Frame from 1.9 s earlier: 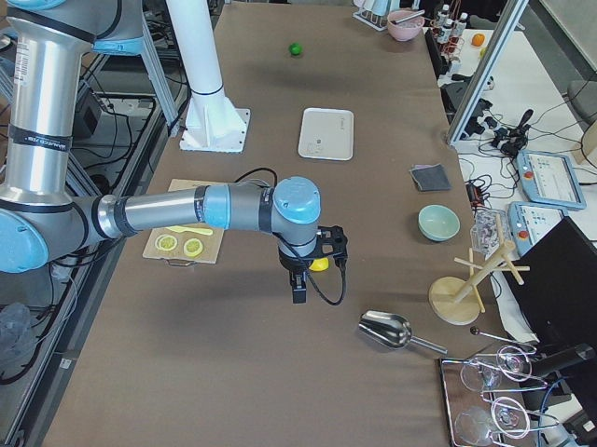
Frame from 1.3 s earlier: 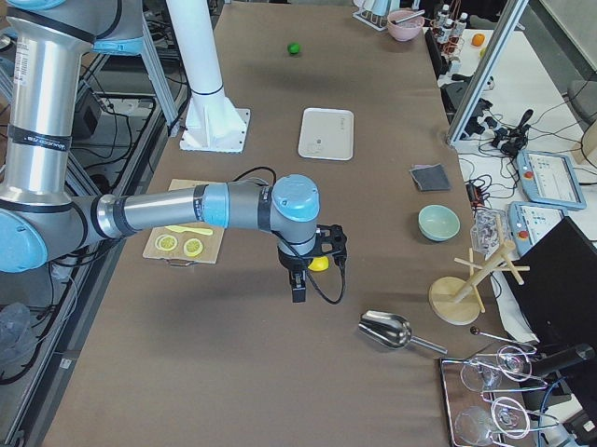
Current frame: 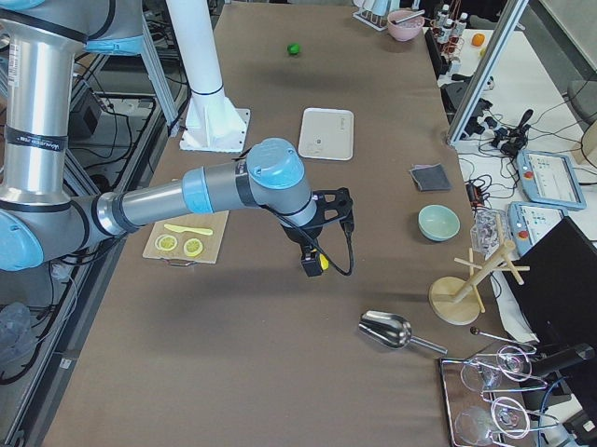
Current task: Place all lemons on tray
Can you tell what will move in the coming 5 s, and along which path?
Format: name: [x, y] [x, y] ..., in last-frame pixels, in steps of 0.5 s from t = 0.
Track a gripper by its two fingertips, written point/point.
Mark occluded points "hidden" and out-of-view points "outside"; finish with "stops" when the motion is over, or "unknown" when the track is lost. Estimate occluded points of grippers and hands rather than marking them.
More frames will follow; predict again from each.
green lime: [294, 48] [294, 48] [294, 48] [294, 48] [294, 48] [294, 48] [294, 48] [294, 48] [296, 50] [305, 58] [323, 74]
robot's left gripper: outside outside [312, 11]/[309, 14] [306, 30]/[303, 35] [298, 40]/[296, 45] [295, 43]/[293, 49] [292, 47]/[290, 53] [291, 50]/[288, 54] [292, 53]/[290, 55] [302, 63]/[300, 65] [321, 81]/[320, 81]

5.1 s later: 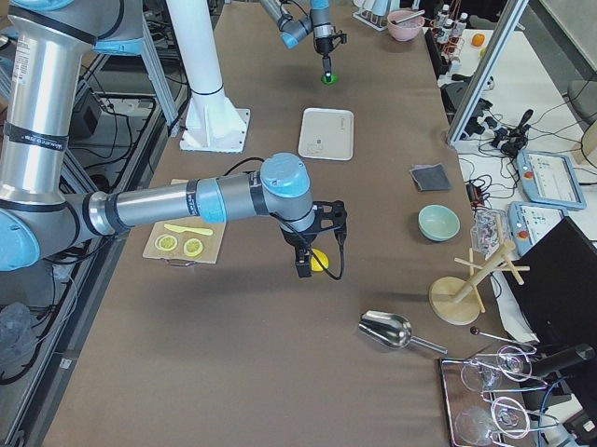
green lime: [328, 78] [330, 98] [332, 117] [332, 121] [331, 119] stops
yellow lemon: [316, 261] [316, 261] [316, 261] [316, 261] [316, 261] [316, 261] [316, 261] [316, 261] [320, 248] [328, 225] [333, 195]
robot's left gripper: [326, 86]/[326, 86] [332, 108]/[332, 109] [329, 117]/[329, 119] [334, 96]/[334, 100] [341, 50]/[338, 56] [340, 36]/[335, 43] stops
robot's right gripper: [307, 241]/[308, 273] [307, 242]/[308, 273] [308, 241]/[309, 272] [310, 239]/[311, 270] [310, 238]/[310, 269] [318, 238]/[314, 265] [325, 242]/[319, 266] [327, 245]/[319, 268] [321, 249]/[314, 270] [323, 243]/[319, 259] [340, 188]/[335, 202]

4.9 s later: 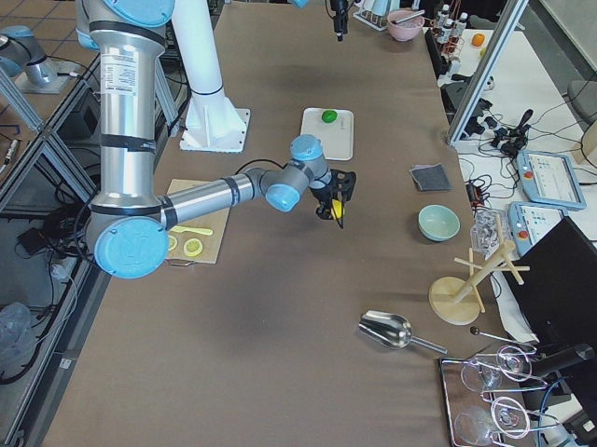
yellow lemon: [333, 209] [333, 161] [331, 137] [331, 137] [331, 146] stops
robot's left gripper: [341, 38]/[337, 45] [344, 41]/[339, 47] [344, 41]/[339, 47] [343, 41]/[339, 47] [344, 38]/[340, 45] [352, 10]/[347, 19] outside outside outside outside outside
robot's right gripper: [335, 205]/[330, 220] [336, 154]/[333, 166] [333, 132]/[330, 142] [339, 127]/[334, 140] [349, 122]/[346, 137] [367, 161]/[372, 181] [351, 233]/[363, 260] [298, 293]/[303, 328] [293, 314]/[298, 350] [299, 291]/[303, 327] [293, 286]/[296, 322]

